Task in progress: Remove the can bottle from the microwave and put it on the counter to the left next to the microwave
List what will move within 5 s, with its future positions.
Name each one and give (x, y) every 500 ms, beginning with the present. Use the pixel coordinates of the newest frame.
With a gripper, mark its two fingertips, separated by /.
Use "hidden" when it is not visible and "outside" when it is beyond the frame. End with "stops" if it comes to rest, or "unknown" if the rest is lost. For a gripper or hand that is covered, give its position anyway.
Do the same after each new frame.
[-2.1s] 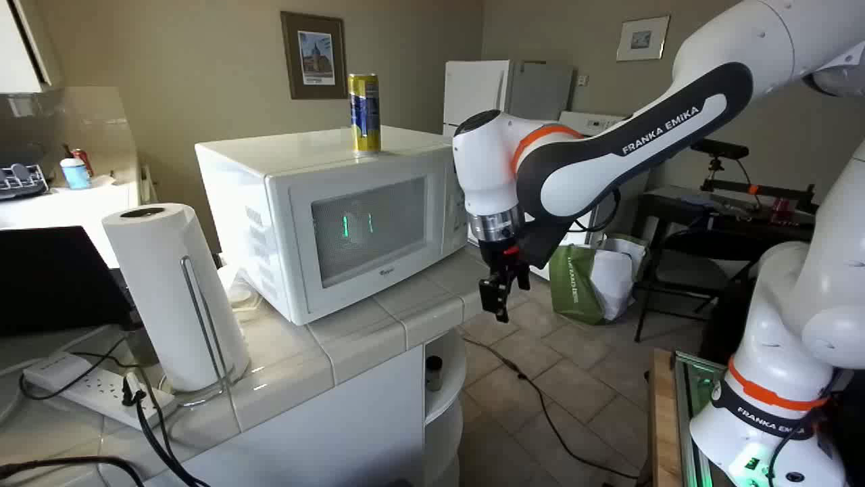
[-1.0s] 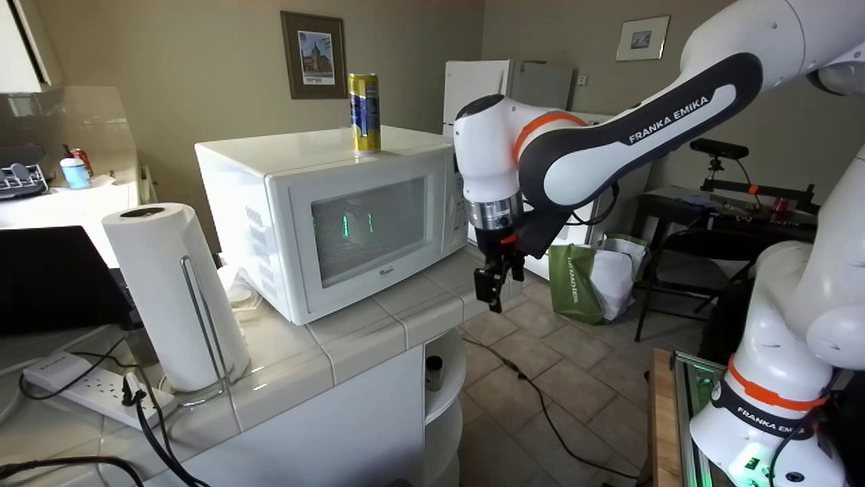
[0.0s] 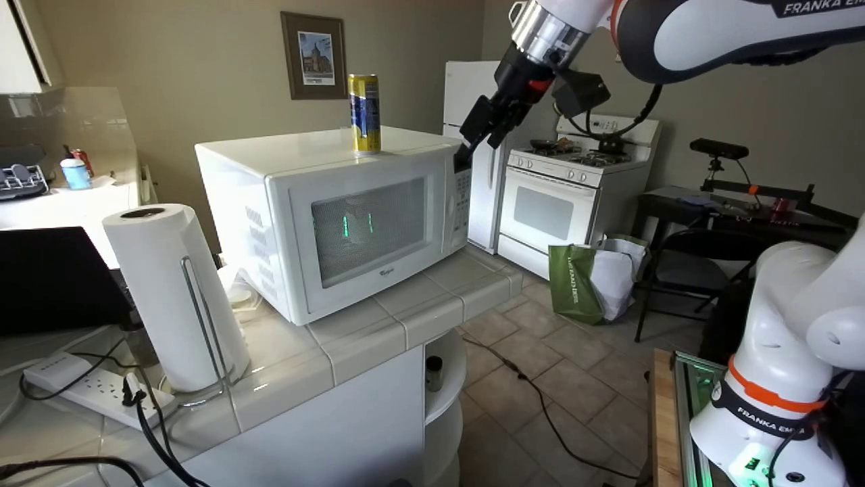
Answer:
yellow and blue can: (365, 112) (365, 112) (365, 112) (365, 112) (365, 112) (365, 112) (365, 112) (364, 112) (354, 101) (343, 91) (314, 94)
gripper: (490, 144)/(463, 157) (472, 102)/(446, 106) (464, 91)/(438, 93) (463, 91)/(437, 94) (440, 91)/(413, 93) (409, 84)/(380, 84) (389, 88)/(359, 88) (378, 90)/(348, 90) (367, 92)/(343, 92) (359, 88)/(338, 88) (318, 38)/(291, 32)

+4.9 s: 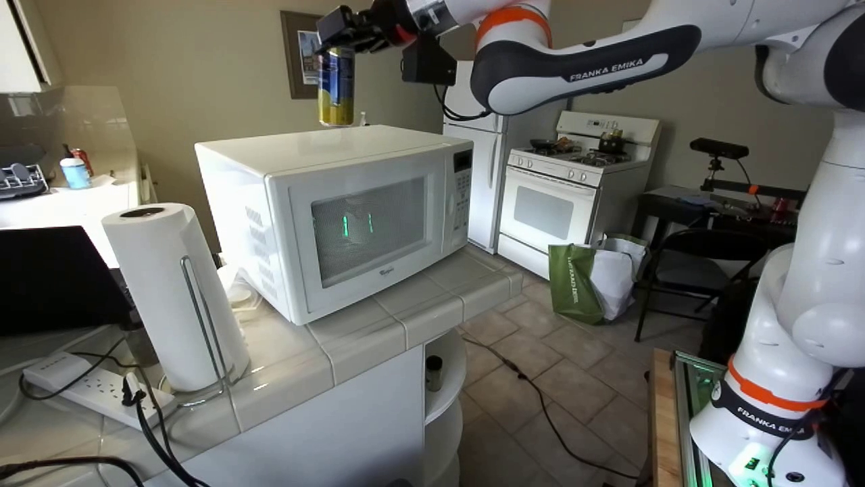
yellow and blue can: (335, 84) (255, 122) (175, 159) (101, 199) (137, 258) (225, 300) (304, 308) (323, 297) (313, 296) (294, 299) (280, 307)
gripper: (336, 51)/(311, 48) (229, 35)/(189, 24) (103, 105)/(35, 96) (95, 139)/(29, 136) (119, 216)/(58, 227) (220, 252)/(176, 266) (298, 273)/(269, 289) (323, 267)/(296, 280) (315, 270)/(289, 283) (294, 269)/(266, 283) (280, 279)/(251, 294)

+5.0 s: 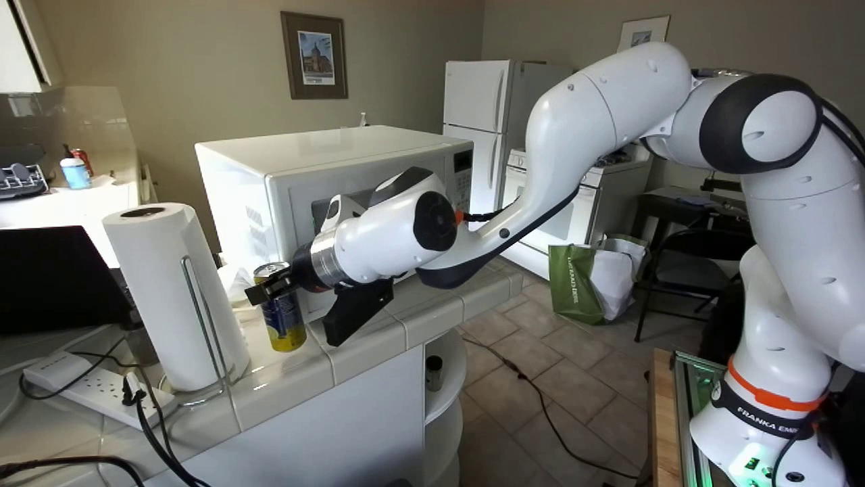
gripper: (280, 279)/(251, 294) (274, 284)/(245, 300) (269, 286)/(240, 301) (274, 278)/(229, 300) (275, 279)/(227, 299) (285, 294)/(235, 316) (318, 312)/(267, 335) (378, 280)/(340, 304) (489, 204)/(466, 226) (560, 149)/(547, 171) (559, 149)/(547, 172)

